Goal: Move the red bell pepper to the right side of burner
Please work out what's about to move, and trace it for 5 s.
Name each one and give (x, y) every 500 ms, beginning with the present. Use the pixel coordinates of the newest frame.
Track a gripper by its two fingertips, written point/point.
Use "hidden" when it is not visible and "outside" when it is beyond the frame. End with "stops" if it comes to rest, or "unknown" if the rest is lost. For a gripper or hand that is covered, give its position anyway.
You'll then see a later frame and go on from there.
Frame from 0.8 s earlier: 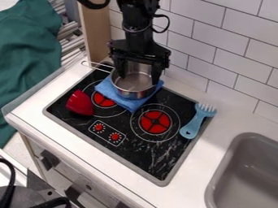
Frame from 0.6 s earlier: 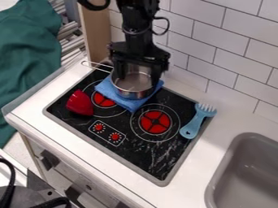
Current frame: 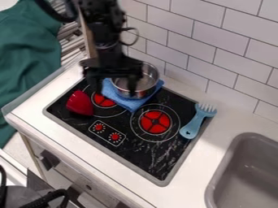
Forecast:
red bell pepper: (80, 103) (80, 103) (79, 103) (78, 103) (79, 106) (81, 109) (82, 112) (83, 113) (84, 113) (86, 113) (92, 109)
black robot gripper: (98, 93)/(132, 96) (68, 98)/(100, 94) (66, 102)/(96, 98) (63, 107)/(92, 101) (67, 103)/(95, 97) (73, 96)/(98, 92) (78, 89)/(102, 87) (79, 95)/(104, 93) (75, 110)/(106, 107) (73, 122)/(108, 117) (76, 124)/(108, 112)

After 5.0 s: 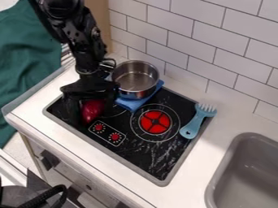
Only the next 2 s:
red bell pepper: (92, 109) (89, 99) (113, 87) (166, 78) (175, 90)
black robot gripper: (76, 124)/(108, 112) (75, 110)/(106, 102) (99, 93)/(129, 92) (152, 80)/(180, 88) (162, 92)/(189, 99)

